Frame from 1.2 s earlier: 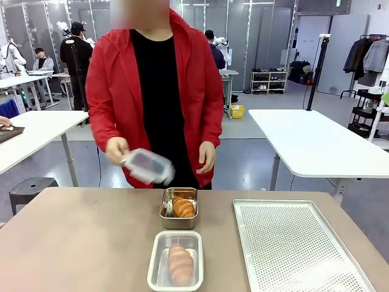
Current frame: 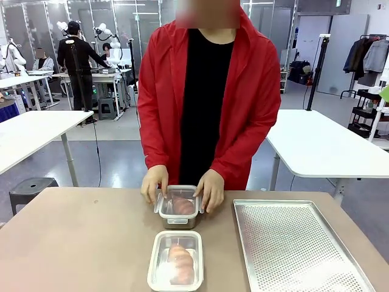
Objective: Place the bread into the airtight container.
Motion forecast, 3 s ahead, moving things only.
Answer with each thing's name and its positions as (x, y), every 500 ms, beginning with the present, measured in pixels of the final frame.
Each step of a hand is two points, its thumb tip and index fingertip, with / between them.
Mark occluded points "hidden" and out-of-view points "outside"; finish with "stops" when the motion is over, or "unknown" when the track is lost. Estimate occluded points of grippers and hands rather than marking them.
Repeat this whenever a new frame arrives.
human hand on the left: (165, 196)/(154, 203) (164, 199)/(158, 205) (164, 200)/(158, 207) (176, 212)/(177, 224) (176, 209)/(178, 223) (145, 179)/(146, 182) (131, 188)/(126, 192)
human hand on the right: (194, 196)/(202, 209) (194, 196)/(199, 208) (194, 196)/(200, 210) (179, 189)/(177, 196) (174, 180)/(176, 195) (229, 169)/(235, 173) (224, 184)/(223, 188)

